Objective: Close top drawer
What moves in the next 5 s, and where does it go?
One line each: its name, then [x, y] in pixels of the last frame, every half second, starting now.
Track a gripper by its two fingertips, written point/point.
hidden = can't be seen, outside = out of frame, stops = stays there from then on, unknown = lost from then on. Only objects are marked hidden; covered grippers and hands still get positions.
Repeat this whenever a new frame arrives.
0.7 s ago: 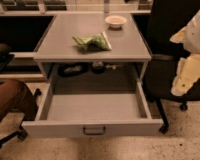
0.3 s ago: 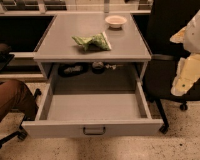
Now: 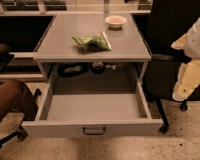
gray drawer with black handle: [93, 100] [93, 100] [93, 100] [93, 100] [93, 100] [93, 100] [93, 100] [93, 100] [93, 97] [93, 93] [93, 87]
white robot gripper with yellow fingers: [172, 46]/[177, 98] [177, 69]/[186, 124] [179, 77]/[188, 132] [170, 94]/[181, 149] [158, 113]/[172, 159] [154, 116]/[170, 159] [149, 122]/[166, 159] [141, 126]/[159, 159] [132, 123]/[148, 157] [125, 117]/[138, 151] [123, 110]/[133, 144]

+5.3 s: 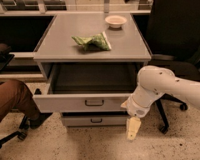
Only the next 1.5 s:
gray drawer with black handle: [93, 84] [93, 83] [93, 79] [93, 77]
white robot gripper with yellow fingers: [121, 106]/[130, 140] [121, 102]/[129, 134] [122, 97]/[127, 128] [121, 92]/[125, 119]

